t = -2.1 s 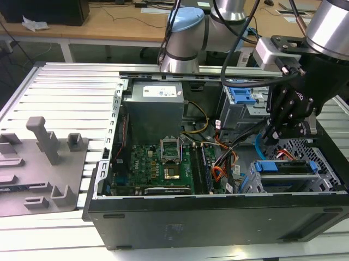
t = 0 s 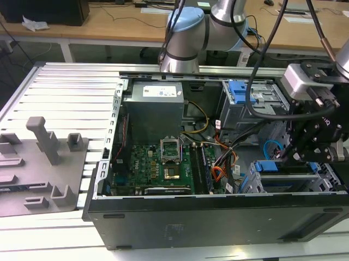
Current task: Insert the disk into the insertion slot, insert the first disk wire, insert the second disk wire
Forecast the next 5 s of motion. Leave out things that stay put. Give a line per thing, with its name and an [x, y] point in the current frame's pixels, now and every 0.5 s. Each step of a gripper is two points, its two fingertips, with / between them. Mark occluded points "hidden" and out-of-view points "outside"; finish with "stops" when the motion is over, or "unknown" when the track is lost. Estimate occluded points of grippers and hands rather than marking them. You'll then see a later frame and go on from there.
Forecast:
black robot gripper: [282, 159]/[286, 164] [282, 160]/[286, 165] [282, 160]/[286, 165] [283, 157]/[287, 161] [285, 154]/[289, 158] [287, 151]/[291, 155] [286, 153]/[290, 158] [286, 155]/[290, 160] [285, 158]/[289, 163] [284, 161]/[288, 166] [283, 163]/[287, 167]

